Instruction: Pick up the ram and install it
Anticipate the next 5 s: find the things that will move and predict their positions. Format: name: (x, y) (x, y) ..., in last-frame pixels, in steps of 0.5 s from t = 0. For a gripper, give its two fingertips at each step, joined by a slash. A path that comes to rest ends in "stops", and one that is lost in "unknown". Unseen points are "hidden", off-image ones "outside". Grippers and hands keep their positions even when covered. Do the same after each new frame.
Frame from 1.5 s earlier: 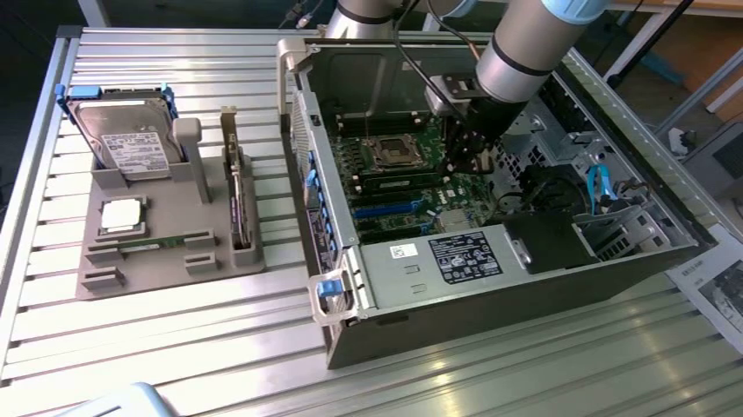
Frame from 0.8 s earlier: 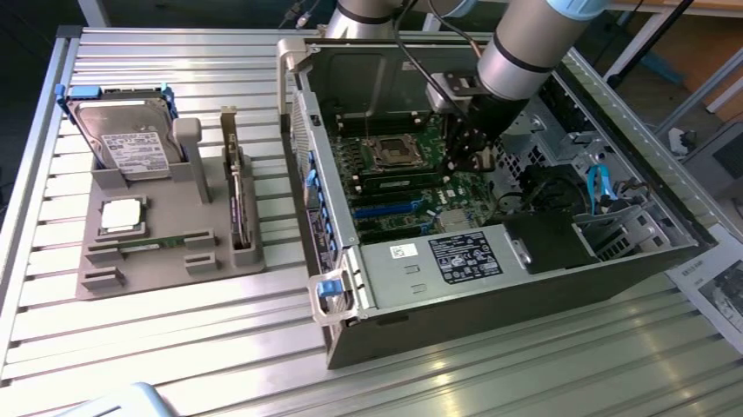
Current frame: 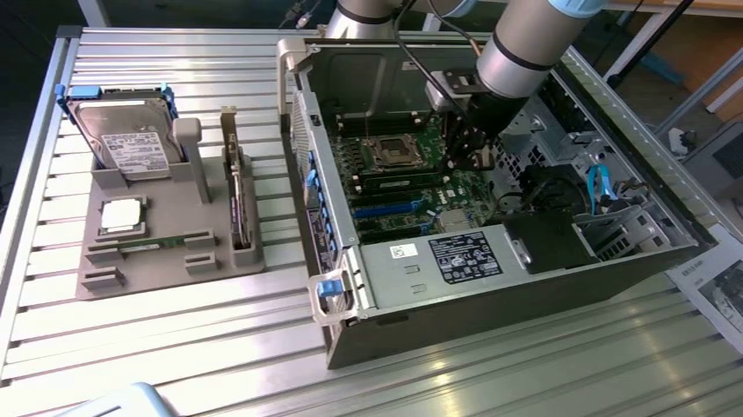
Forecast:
black robot gripper: (441, 173)/(447, 173) (440, 173)/(446, 173) (440, 174)/(446, 174) (439, 175)/(445, 175) (440, 174)/(446, 174) (441, 172)/(447, 172) (440, 169)/(446, 169) (428, 170)/(433, 170) (416, 171)/(422, 171) (408, 172)/(414, 172) (403, 173)/(409, 173)

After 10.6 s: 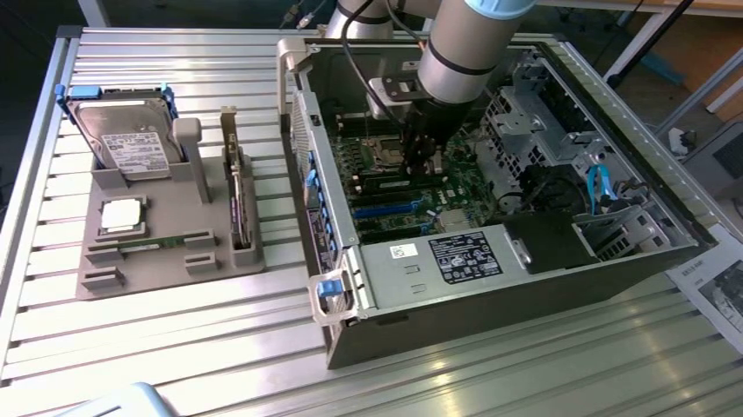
black robot gripper: (401, 178)/(406, 178) (401, 179)/(406, 179) (401, 179)/(406, 179) (401, 180)/(406, 180) (401, 178)/(407, 178) (402, 173)/(407, 173) (401, 171)/(407, 171) (395, 171)/(400, 171) (384, 172)/(390, 172) (374, 173)/(380, 173) (367, 175)/(373, 175)

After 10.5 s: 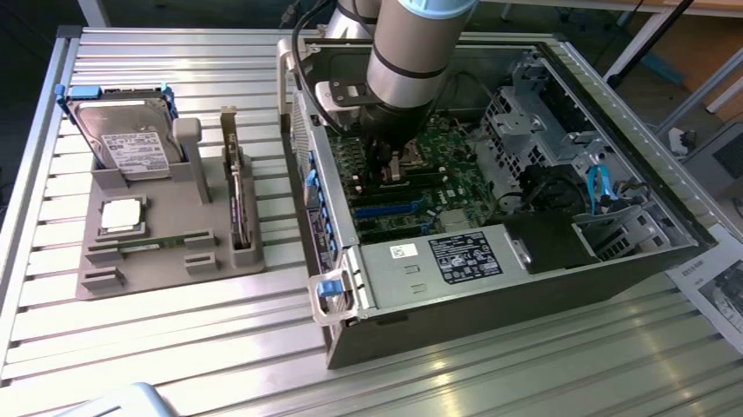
black robot gripper: (365, 184)/(370, 184) (365, 184)/(370, 184) (364, 184)/(370, 184) (364, 185)/(370, 185) (364, 186)/(370, 186) (363, 186)/(369, 186) (364, 184)/(370, 184) (365, 182)/(371, 182) (367, 176)/(372, 176) (367, 169)/(373, 169) (370, 159)/(376, 159)

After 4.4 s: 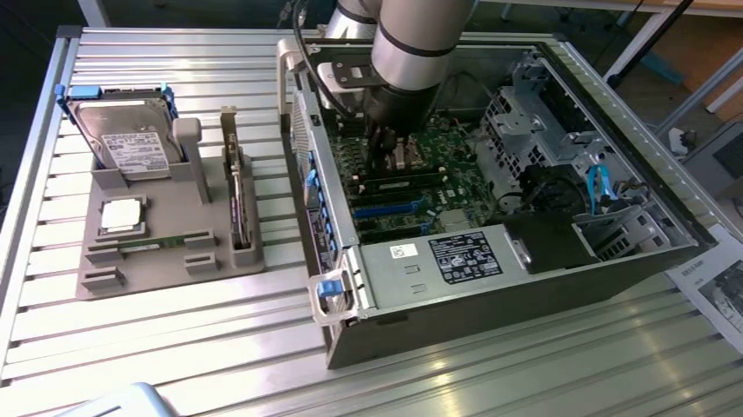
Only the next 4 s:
black robot gripper: (367, 171)/(373, 171) (370, 161)/(376, 161) (374, 153)/(380, 153) (380, 148)/(385, 148) (385, 142)/(391, 142) (391, 137)/(397, 137) (409, 136)/(415, 136) (429, 135)/(435, 135) (446, 133)/(452, 133)

